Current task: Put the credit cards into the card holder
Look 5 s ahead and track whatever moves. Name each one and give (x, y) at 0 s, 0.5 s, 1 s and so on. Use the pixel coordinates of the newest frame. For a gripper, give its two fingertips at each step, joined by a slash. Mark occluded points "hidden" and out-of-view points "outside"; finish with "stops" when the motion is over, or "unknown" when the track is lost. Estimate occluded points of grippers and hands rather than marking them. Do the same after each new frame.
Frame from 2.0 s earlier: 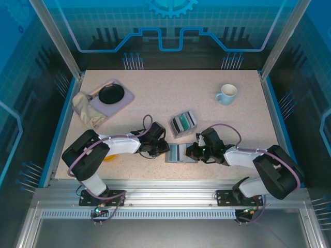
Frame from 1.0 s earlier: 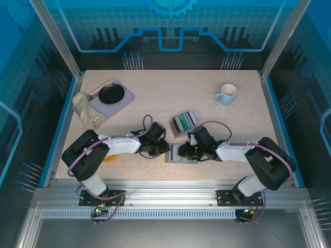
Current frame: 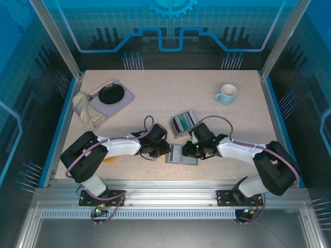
robot's left gripper: (165, 152)/(168, 151) (172, 149)/(176, 148) (175, 153)/(177, 152) (174, 153)/(176, 152) (160, 141)/(165, 138) stops
robot's right gripper: (183, 153)/(186, 153) (186, 155)/(188, 155) (187, 155)/(188, 155) (189, 149)/(194, 149) (180, 123)/(185, 121) (177, 125)/(182, 122) (176, 126)/(182, 122) (179, 124)/(184, 120) (179, 122)/(183, 120) (180, 120)/(182, 119) (180, 119)/(183, 118)

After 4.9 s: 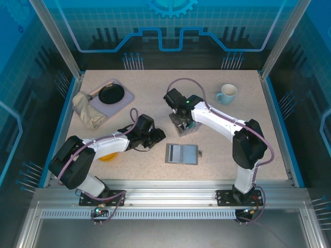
clear box of cards: (186, 123) (187, 122) (188, 122) (189, 121) (189, 121) (189, 121) (190, 120) (191, 120) (191, 119) stops
black credit card: (179, 125) (179, 125) (180, 124) (181, 123) (182, 123) (182, 123) (183, 123) (184, 122) (184, 122) stops
robot's right gripper: (180, 119)/(182, 118) (181, 125)/(186, 122) (181, 124)/(187, 121) (183, 122)/(188, 119) (185, 120)/(188, 118) (184, 121)/(188, 117) (184, 122)/(189, 119) (185, 121)/(190, 118) (186, 120)/(190, 117) (187, 120)/(192, 117) (188, 120)/(193, 116)

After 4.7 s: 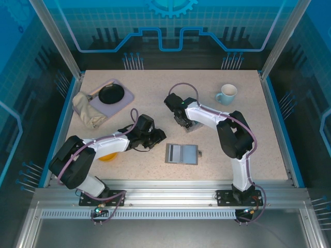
black credit card: (185, 121) (187, 121) (188, 120) (188, 119) (188, 118) (187, 116) (185, 114) (183, 114) (181, 126) (177, 146) (177, 153)
robot's left gripper: (159, 142)/(164, 138) (159, 142)/(164, 138) (159, 142)/(164, 138) (159, 142)/(164, 138) (159, 142)/(164, 138) (161, 137)/(167, 132) (175, 120)/(179, 114) (178, 115)/(179, 114) (176, 128)/(176, 128) (175, 152)/(176, 152) (174, 152)/(174, 152)
robot's right gripper: (187, 120)/(192, 116) (188, 119)/(193, 116) (190, 119)/(193, 116) (191, 117)/(193, 116) (192, 116)/(192, 116) (195, 112)/(195, 112) (191, 114)/(191, 114) (189, 112)/(189, 112) (194, 129)/(201, 131) (193, 150)/(204, 151) (193, 151)/(202, 152)

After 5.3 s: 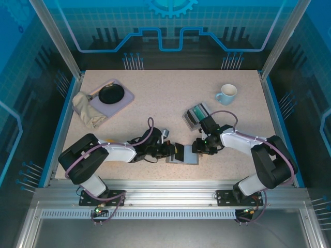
black credit card: (179, 152) (180, 153) (180, 153) (180, 152) (182, 153) (183, 154) (186, 154) (188, 155) stops
robot's left gripper: (176, 152)/(176, 152) (177, 153)/(177, 153) (178, 154)/(178, 154) (177, 152)/(177, 152) (178, 153)/(178, 153) (180, 154)/(180, 154) (183, 155)/(183, 154) (183, 156)/(185, 155) (184, 156)/(184, 156) (186, 157)/(188, 156) (178, 158)/(183, 157)

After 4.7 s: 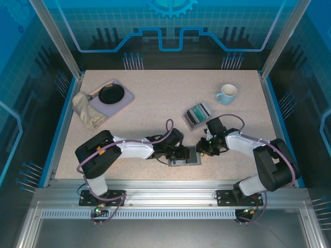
clear box of cards: (197, 116) (197, 116) (197, 116) (193, 118) (180, 124) stops
black credit card: (191, 118) (191, 118) (191, 118) (187, 120) (173, 124) stops
robot's left gripper: (183, 157)/(188, 156) (178, 157)/(183, 156) (169, 141)/(176, 139) (167, 137)/(174, 134) (162, 135)/(168, 131) (154, 132)/(160, 127) (149, 135)/(155, 130) stops
robot's right gripper: (197, 152)/(201, 153) (196, 149)/(204, 151) (203, 111)/(215, 113) (193, 111)/(203, 112) (181, 119)/(188, 118) (172, 117)/(179, 114) (170, 125)/(176, 122) (171, 125)/(177, 121) (173, 123)/(177, 120) (173, 122)/(177, 120) (175, 122)/(176, 121)

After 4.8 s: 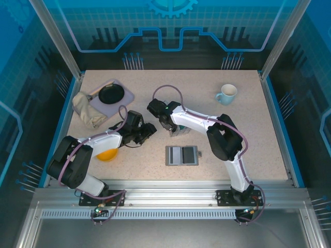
clear box of cards: (179, 123) (179, 123) (179, 123) (180, 123) (181, 122) (184, 122) stops
black credit card: (172, 124) (173, 124) (173, 124) (174, 124) (174, 124) (176, 124) (178, 122) (180, 119) (180, 114) (176, 110) (175, 107)
robot's left gripper: (148, 136)/(154, 131) (148, 136)/(155, 131) (148, 136)/(155, 131) (148, 137)/(155, 132) (149, 137)/(155, 132) (149, 137)/(155, 132) (149, 137)/(156, 131) (152, 136)/(158, 130) (159, 126)/(165, 119) (170, 115)/(174, 108) (174, 106)/(174, 106)
robot's right gripper: (174, 122)/(177, 120) (174, 122)/(177, 121) (174, 124)/(179, 120) (176, 123)/(180, 119) (177, 122)/(180, 120) (178, 121)/(180, 120) (180, 120)/(180, 120) (180, 120)/(180, 120) (185, 112)/(185, 112) (180, 107)/(180, 107) (181, 106)/(181, 107)

